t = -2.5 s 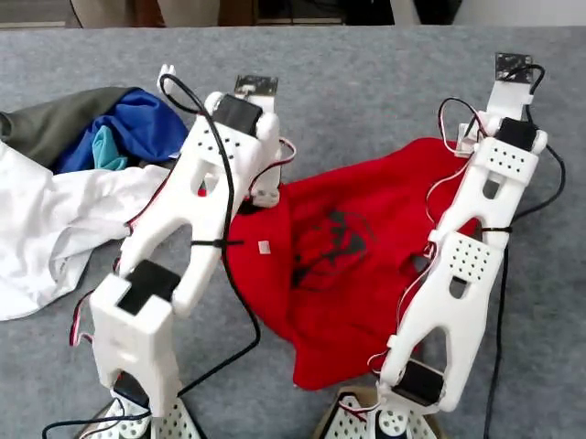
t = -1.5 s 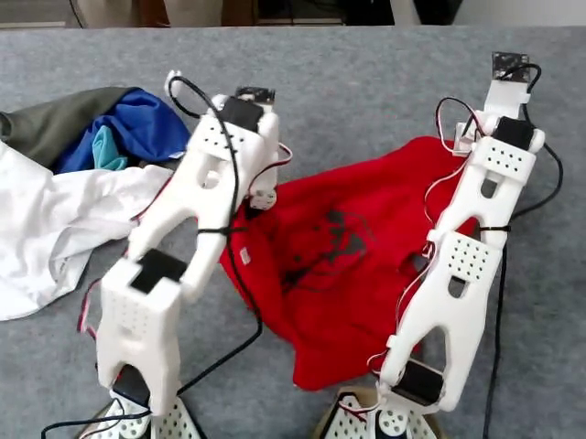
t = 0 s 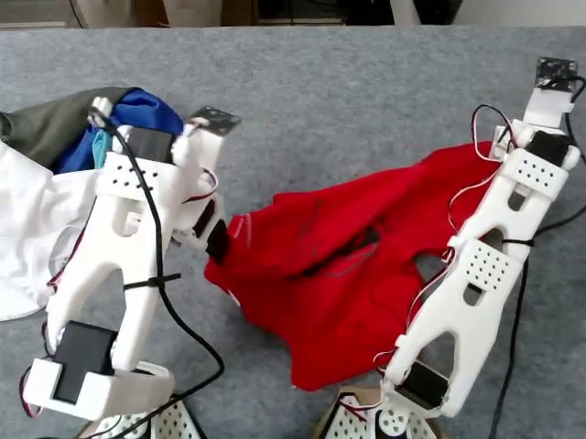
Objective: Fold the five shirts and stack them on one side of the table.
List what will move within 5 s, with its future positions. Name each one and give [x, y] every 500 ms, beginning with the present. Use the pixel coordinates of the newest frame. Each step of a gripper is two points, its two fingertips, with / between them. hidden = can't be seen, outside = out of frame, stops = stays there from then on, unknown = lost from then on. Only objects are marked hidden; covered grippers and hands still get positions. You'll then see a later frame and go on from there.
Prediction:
red T-shirt: [355, 261] [353, 262] [353, 262] [353, 262] [353, 262] [353, 262] [353, 261] [350, 253] [342, 236] [353, 175] [373, 187]
left gripper: [221, 257]/[214, 258] [209, 332]/[203, 316] [204, 219]/[151, 229] [276, 177]/[228, 198] [300, 182]/[265, 197] [296, 188]/[276, 197] [287, 189]/[280, 193] [284, 157]/[277, 162] [275, 100]/[268, 104] [204, 50]/[196, 55] [111, 95]/[100, 95]

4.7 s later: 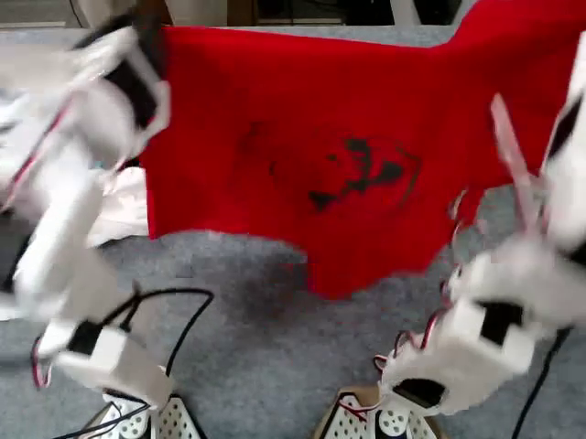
red T-shirt: [362, 139] [380, 219] [380, 222] [376, 215] [361, 183] [358, 208] [360, 236] [359, 242] [357, 250] stops
left gripper: [159, 27]/[150, 32] [79, 140]/[67, 136] [151, 140]/[142, 141] [212, 123]/[206, 128] [227, 63]/[221, 68] [229, 121]/[222, 125] [230, 182]/[223, 184] [221, 203]/[214, 205] [219, 238]/[212, 240] [224, 261]/[216, 262] [218, 266]/[210, 267]
right gripper: outside outside outside [563, 70]/[571, 73] [520, 50]/[527, 52] [506, 96]/[513, 98] [512, 137]/[519, 137] [496, 167]/[503, 167] [478, 233]/[485, 233] [485, 274]/[492, 274] [474, 287]/[483, 287]

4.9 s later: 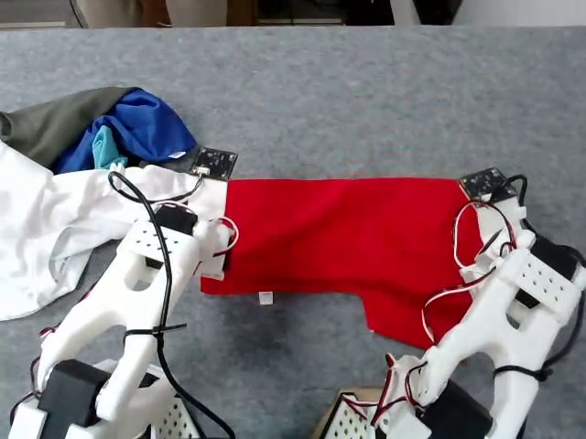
left gripper: [217, 269]/[210, 270] [222, 257]/[212, 258] [227, 245]/[215, 246] [231, 235]/[217, 237] [231, 235]/[217, 237] [231, 235]/[217, 237] [230, 233]/[216, 235] [223, 216]/[209, 218] [216, 207]/[204, 209] [216, 217]/[203, 218] [213, 234]/[201, 236]
right gripper: [479, 288]/[486, 288] [456, 284]/[470, 281] [434, 280]/[453, 274] [419, 284]/[443, 275] [433, 314]/[459, 296] [445, 312]/[468, 294] [444, 322]/[466, 305] [465, 286]/[484, 269] [476, 238]/[494, 227] [469, 250]/[485, 241] [451, 293]/[465, 276]

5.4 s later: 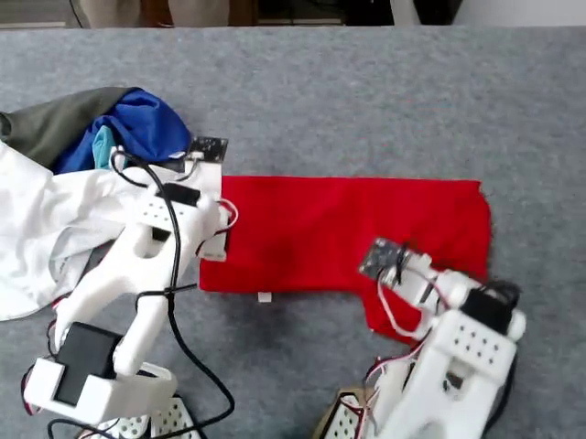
red T-shirt: [357, 252] [357, 252] [357, 252] [357, 252] [357, 252] [357, 252] [357, 251] [355, 247] [350, 241] [346, 234] [345, 235]
left gripper: [211, 249]/[199, 250] [197, 259]/[186, 260] stops
right gripper: [436, 327]/[449, 305] [417, 349]/[428, 325] [417, 349]/[428, 325] [415, 349]/[427, 325] [416, 345]/[425, 324] [418, 341]/[423, 323] [420, 335]/[422, 322] [423, 318]/[425, 312] [434, 275]/[436, 268] [434, 235]/[437, 226] [446, 236]/[451, 216]

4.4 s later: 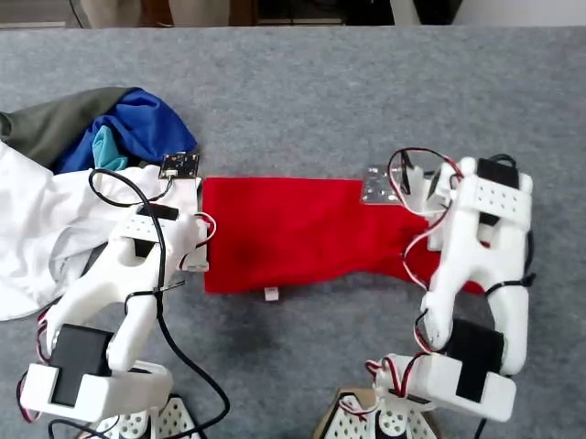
left gripper: [197, 259]/[186, 260] [197, 259]/[186, 260] [197, 259]/[186, 260] [195, 257]/[184, 259] [193, 256]/[182, 258] [193, 256]/[182, 258] [193, 256]/[182, 258] [193, 256]/[182, 258] [211, 229]/[178, 247] [223, 219]/[186, 234] [218, 218]/[206, 220]
right gripper: [432, 235]/[434, 229] [444, 236]/[448, 218] [499, 252]/[510, 232] outside outside outside [563, 348]/[572, 336] [551, 339]/[561, 327] [548, 337]/[558, 325] [543, 332]/[553, 320] [541, 332]/[551, 320]

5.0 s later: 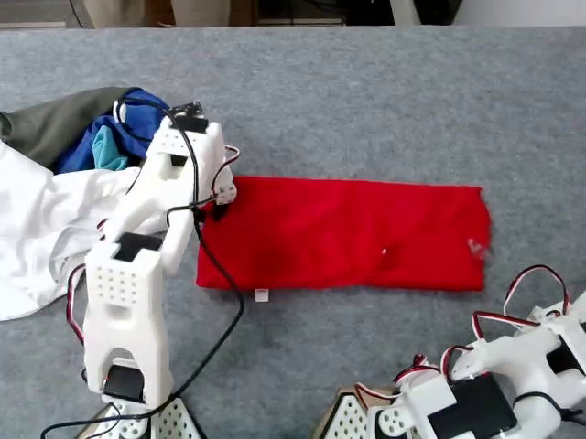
red T-shirt: [342, 234] [346, 234] [377, 235] [407, 235] [416, 235] stops
left gripper: [218, 218]/[206, 220] [240, 211]/[232, 213] [341, 194]/[333, 195] [427, 219]/[419, 220] [465, 238]/[458, 238] [476, 215]/[439, 218] [310, 152]/[291, 154] [264, 183]/[247, 186] [245, 221]/[229, 225] [240, 234]/[227, 236] [238, 239]/[226, 240]
right gripper: [541, 332]/[551, 320] [541, 332]/[551, 320] [541, 332]/[551, 320] [541, 332]/[551, 320] [541, 332]/[551, 320] [537, 329]/[547, 317] [515, 283]/[528, 275] [486, 223]/[499, 217] [480, 221]/[493, 214] stops

